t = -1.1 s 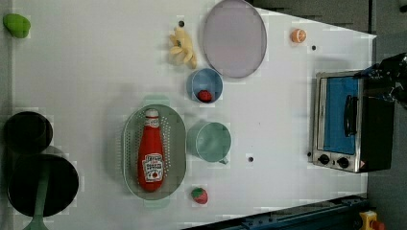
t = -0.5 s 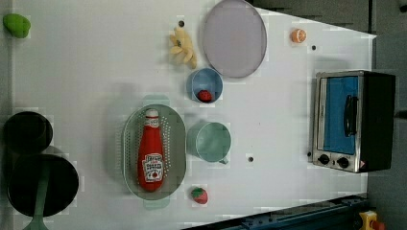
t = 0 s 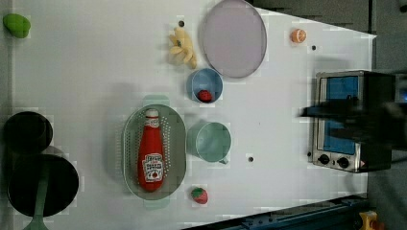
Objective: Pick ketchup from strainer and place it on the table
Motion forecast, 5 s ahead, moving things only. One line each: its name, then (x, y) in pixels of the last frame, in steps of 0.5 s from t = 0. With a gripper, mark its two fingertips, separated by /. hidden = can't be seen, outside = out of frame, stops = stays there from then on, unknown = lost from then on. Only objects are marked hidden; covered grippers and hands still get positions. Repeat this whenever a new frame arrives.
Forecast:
red ketchup bottle: (151, 153) (151, 153) (151, 153) (151, 153) (152, 152) (152, 156) (151, 169) (166, 173) (214, 150) (263, 126) (312, 101)
black robot gripper: (299, 113)/(329, 132) (203, 146)/(236, 148) (167, 159)/(190, 160) (145, 160)/(164, 160) (142, 154)/(159, 154) (140, 154)/(156, 155) (139, 164)/(156, 164) (153, 169)/(172, 169) (201, 145)/(220, 147) (252, 120)/(269, 123) (302, 95)/(318, 99)

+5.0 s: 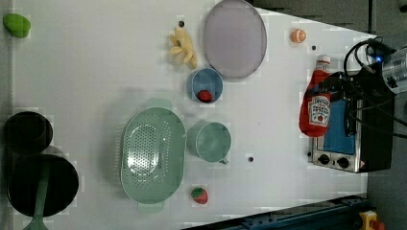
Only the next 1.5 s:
red ketchup bottle: (316, 99) (293, 113) (271, 119) (254, 119)
black robot gripper: (306, 93)/(322, 97) (283, 107)/(299, 110) (276, 110)/(294, 115) (277, 105)/(298, 112)

